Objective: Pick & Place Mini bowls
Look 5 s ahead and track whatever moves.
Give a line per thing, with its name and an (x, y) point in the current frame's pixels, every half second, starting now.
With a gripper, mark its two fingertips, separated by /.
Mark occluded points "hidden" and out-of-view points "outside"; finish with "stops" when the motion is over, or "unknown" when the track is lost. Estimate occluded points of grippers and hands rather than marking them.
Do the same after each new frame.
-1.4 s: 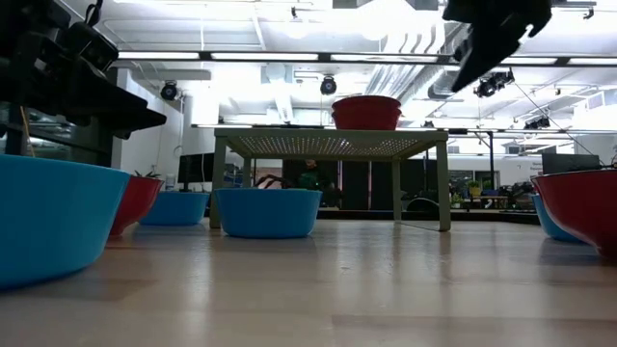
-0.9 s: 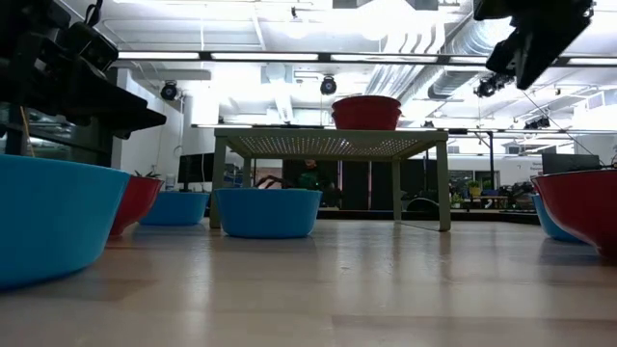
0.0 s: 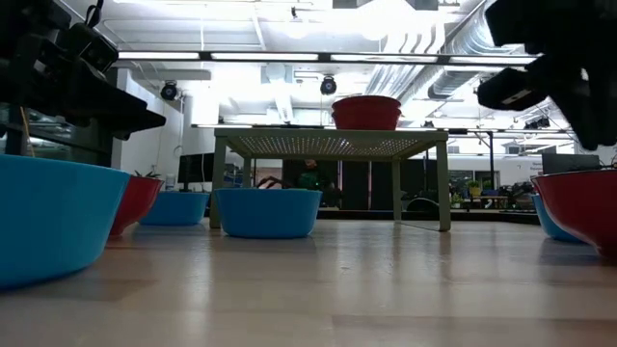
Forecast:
red bowl: (614, 212) (614, 212) (615, 212) (615, 212) (606, 211) (598, 209) (562, 187) (483, 47) (412, 8) (389, 19) (374, 35)
robot's right gripper: (607, 148)/(595, 151) (569, 176)/(537, 181) (560, 189)/(536, 191) (552, 194)/(540, 195) (564, 197)/(563, 197) (542, 169)/(542, 169) (512, 145)/(512, 145) (452, 59)/(451, 59) (413, 12)/(413, 12) (395, 28)/(395, 28) (385, 45)/(385, 45)

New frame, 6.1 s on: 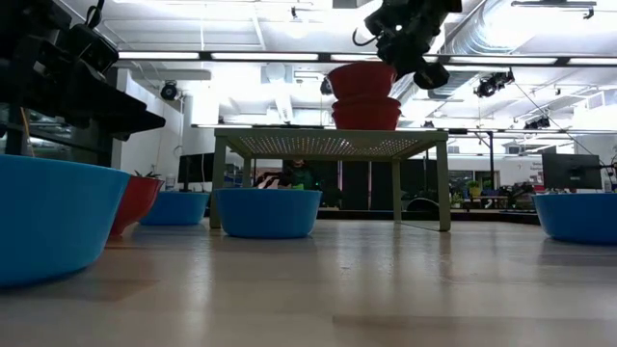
red bowl: (362, 83) (364, 91) (365, 99) (365, 105) stops
robot's right gripper: (385, 87)/(385, 87) (388, 97)/(388, 97) (387, 100)/(387, 100) (384, 107)/(384, 107) (382, 106)/(383, 107) (382, 96)/(389, 104) (419, 89)/(428, 96) (464, 81)/(470, 89) (550, 114)/(554, 123) (581, 157)/(581, 168) (605, 190)/(595, 198)

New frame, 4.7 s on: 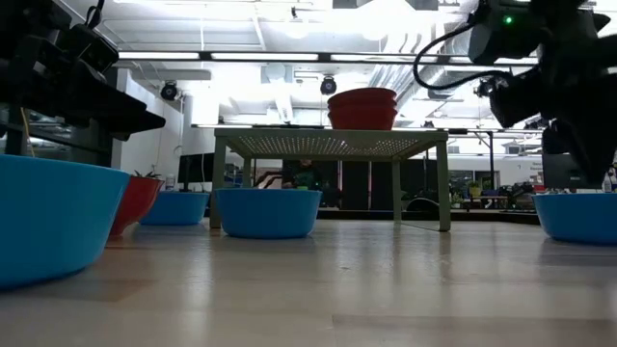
blue bowl: (593, 218) (595, 216) (593, 217) (579, 217) (568, 205) (551, 159) (505, 101) (456, 72) (410, 59) (358, 48) (321, 58)
robot's right gripper: (604, 175)/(599, 184) (603, 205)/(593, 210) (588, 214)/(579, 219) (584, 216)/(582, 217) (588, 205)/(588, 205) (574, 134)/(574, 134) (505, 77)/(505, 77) (472, 53)/(472, 53) (425, 43)/(425, 43) (368, 38)/(368, 38) (323, 40)/(323, 40)

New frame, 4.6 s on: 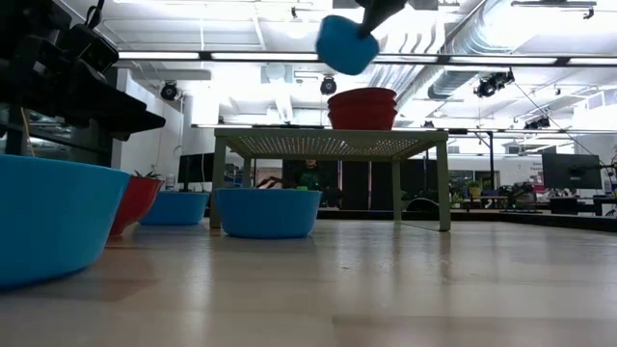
blue bowl: (347, 45) (315, 61) (288, 77) (281, 93) (282, 100) (286, 105) (289, 106) (292, 107) (292, 109) (292, 113) (294, 120)
robot's right gripper: (359, 38)/(359, 38) (318, 45)/(318, 45) (302, 72)/(302, 72) (289, 84)/(289, 84) (289, 97)/(289, 97) (294, 100)/(294, 100) (296, 100)/(296, 100) (300, 102)/(300, 102) (302, 103)/(302, 103) (303, 105)/(303, 105) (300, 101)/(298, 103)

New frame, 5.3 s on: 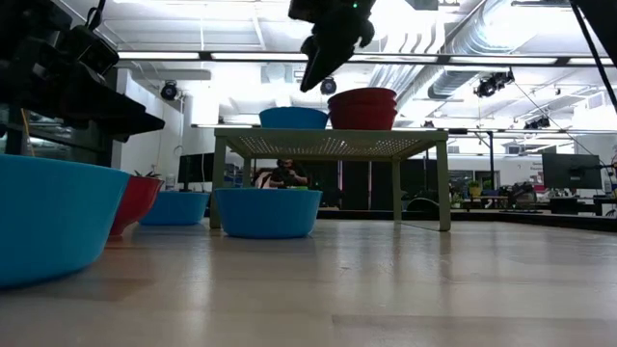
robot's left gripper: (162, 127)/(145, 115) (162, 127)/(145, 115) (162, 127)/(145, 115) (162, 127)/(145, 115) (162, 127)/(145, 115) (162, 127)/(145, 115) (162, 127)/(145, 115) (163, 126)/(145, 117) (168, 125)/(155, 117) (163, 123)/(147, 108) (162, 98)/(142, 76)
robot's right gripper: (310, 87)/(305, 89) (364, 63)/(355, 70) (464, 62)/(451, 74) outside outside outside outside outside outside outside outside

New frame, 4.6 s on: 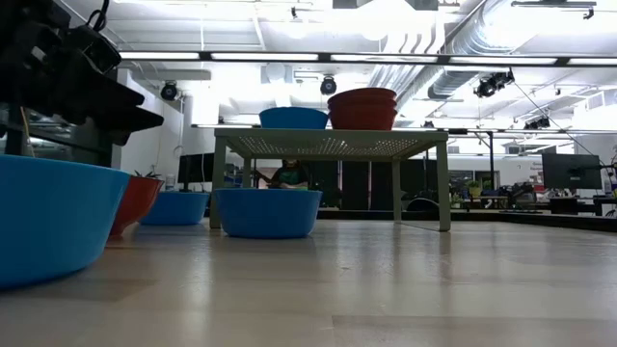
blue bowl: hidden (596, 121) (583, 98) (494, 54) (429, 76) (414, 79) (409, 72) (405, 66) (407, 69) (410, 74) (412, 77)
robot's left gripper: (161, 122)/(145, 104) (162, 99)/(142, 76) (169, 64)/(147, 35) (179, 58)/(156, 24) (219, 11)/outside (298, 31)/outside (335, 39)/(348, 16) (346, 48)/(362, 29) (350, 61)/(366, 45) (355, 65)/(366, 53) (357, 64)/(366, 51)
robot's right gripper: outside outside outside (533, 8)/(533, 8) (480, 85)/(480, 85) (438, 78)/(438, 78) (447, 81)/(447, 81) (446, 80)/(446, 80) (454, 88)/(454, 88) (458, 90)/(458, 90) (460, 90)/(460, 90)

